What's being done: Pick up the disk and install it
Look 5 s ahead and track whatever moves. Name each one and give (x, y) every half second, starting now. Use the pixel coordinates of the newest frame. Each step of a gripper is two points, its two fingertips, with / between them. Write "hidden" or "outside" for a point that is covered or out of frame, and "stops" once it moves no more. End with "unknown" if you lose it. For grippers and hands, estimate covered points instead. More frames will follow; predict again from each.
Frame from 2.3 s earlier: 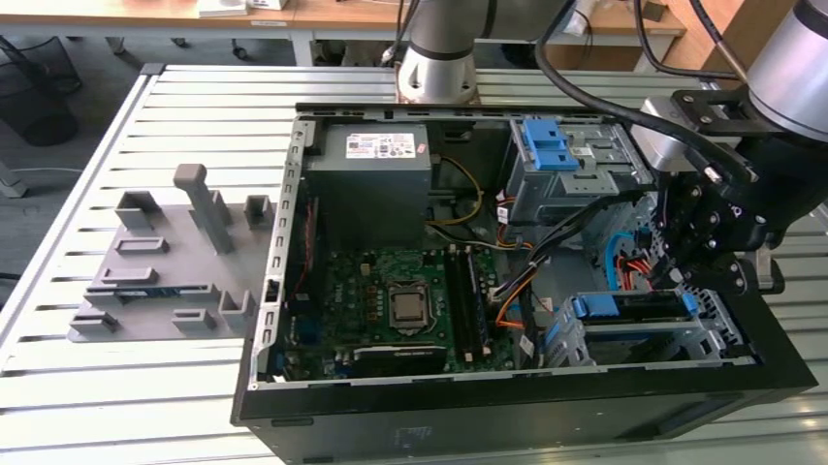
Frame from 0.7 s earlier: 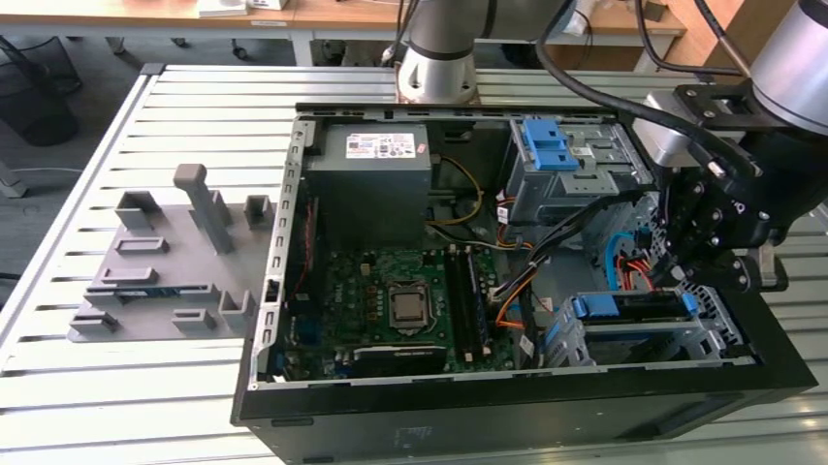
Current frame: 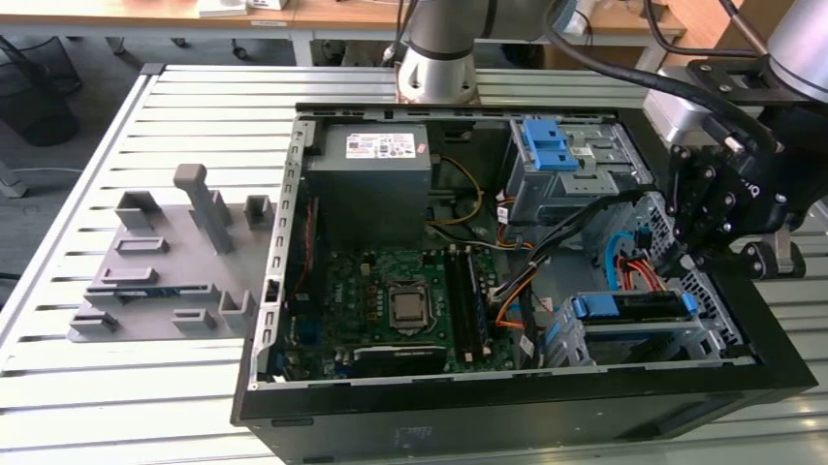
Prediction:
gripper: (672, 270)/(673, 271) (665, 270)/(665, 271) (658, 269)/(658, 269) (662, 263)/(662, 263) (661, 258)/(662, 258) (657, 250)/(657, 250) (652, 243)/(652, 243) (648, 239)/(648, 239) (647, 236)/(647, 236) (644, 231)/(645, 232) (640, 224)/(644, 230)

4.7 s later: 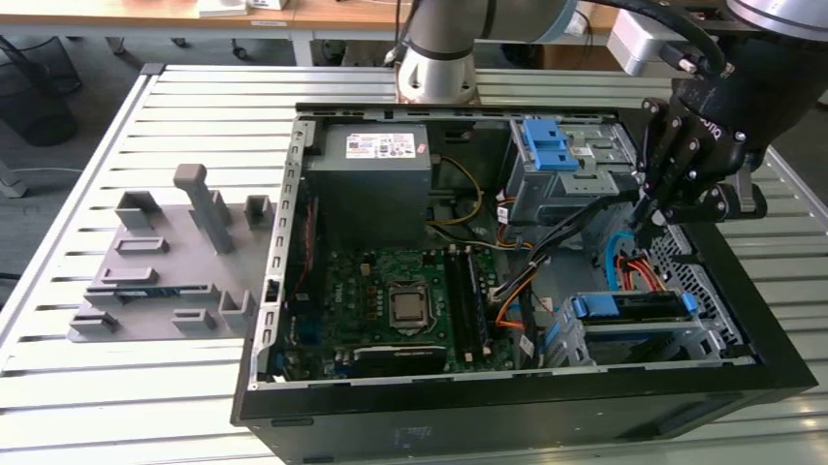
gripper: (641, 226)/(645, 233) (639, 222)/(644, 230) (636, 220)/(643, 233) (634, 222)/(641, 235) (634, 228)/(641, 241) (635, 235)/(642, 247) (635, 240)/(643, 252) (636, 246)/(640, 251) (634, 243)/(637, 249) (628, 237)/(631, 242) (628, 244)/(631, 250)

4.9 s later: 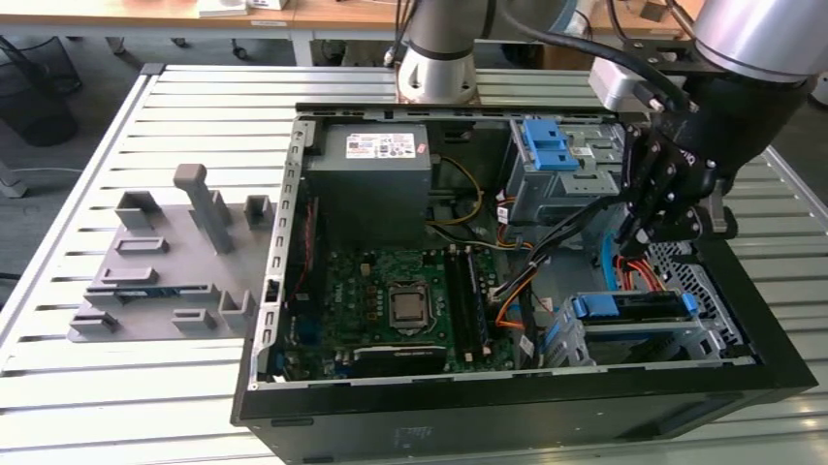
gripper: (628, 242)/(631, 248) (629, 252)/(632, 258) (629, 255)/(632, 261) (630, 258)/(633, 264) (632, 265)/(634, 270) (633, 269)/(636, 275) (633, 272)/(636, 278) (634, 280)/(638, 286) stops

